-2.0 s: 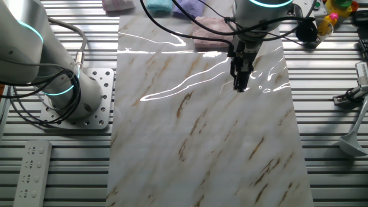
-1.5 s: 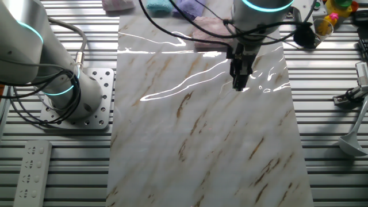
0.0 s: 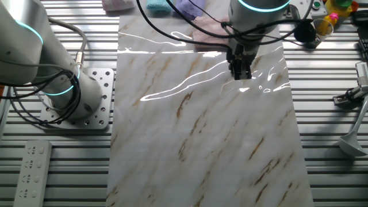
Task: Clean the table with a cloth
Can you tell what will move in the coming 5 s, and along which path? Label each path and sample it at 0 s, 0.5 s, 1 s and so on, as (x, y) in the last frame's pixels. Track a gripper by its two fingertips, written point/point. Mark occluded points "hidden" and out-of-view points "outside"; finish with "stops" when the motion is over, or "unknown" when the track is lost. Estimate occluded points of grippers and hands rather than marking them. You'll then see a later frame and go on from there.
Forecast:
gripper: (234, 75)/(234, 75) (234, 74)/(234, 74) (234, 74)/(234, 74) (239, 75)/(239, 75) (246, 81)/(246, 81) (248, 87)/(248, 87) (247, 87)/(247, 87) (247, 88)/(247, 88) (246, 85)/(246, 85) (233, 66)/(233, 66) (231, 66)/(231, 66)

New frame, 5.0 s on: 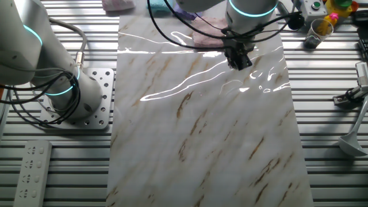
pink folded cloth: (214, 33) (214, 33) (214, 33) (214, 33) (214, 33) (213, 33) (214, 34) (215, 38) (215, 45) (215, 50) (215, 50)
gripper: (231, 66)/(231, 66) (226, 59)/(228, 63) (222, 44)/(227, 58) (221, 43)/(227, 57) (220, 35)/(225, 49) (219, 30)/(223, 44) (219, 33)/(223, 44) (222, 41)/(222, 41) (224, 48)/(224, 49) (224, 52)/(225, 52) (224, 52)/(225, 52)

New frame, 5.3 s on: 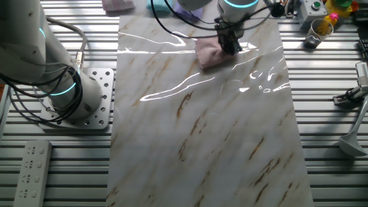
pink folded cloth: (216, 50) (221, 60) (227, 70) (228, 72) (228, 72) (227, 76) (225, 77) (225, 75) (224, 75) (225, 78) (226, 84)
gripper: (224, 52)/(225, 53) (235, 67)/(235, 68) (240, 71)/(240, 72) (240, 71)/(240, 71) (240, 71)/(240, 72) (238, 74)/(239, 74) (237, 76)/(238, 77) (236, 72)/(236, 73) (236, 72)/(236, 73) (236, 78)/(237, 79) (236, 86)/(237, 87)

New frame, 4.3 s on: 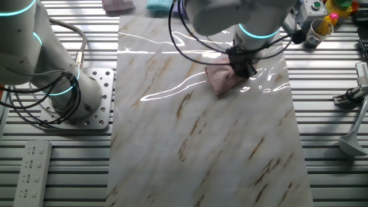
pink folded cloth: (225, 75) (225, 82) (226, 88) (226, 89) (226, 89) (226, 94) (226, 99) (225, 104) (226, 107) (226, 110) (226, 111)
gripper: (236, 73)/(236, 74) (236, 83)/(237, 83) (236, 90)/(236, 90) (236, 91)/(236, 92) (236, 91)/(236, 92) (236, 100)/(236, 101) (237, 108)/(238, 109) (236, 105)/(237, 106) (236, 105)/(237, 106) (238, 113)/(239, 114) (238, 113)/(239, 114)

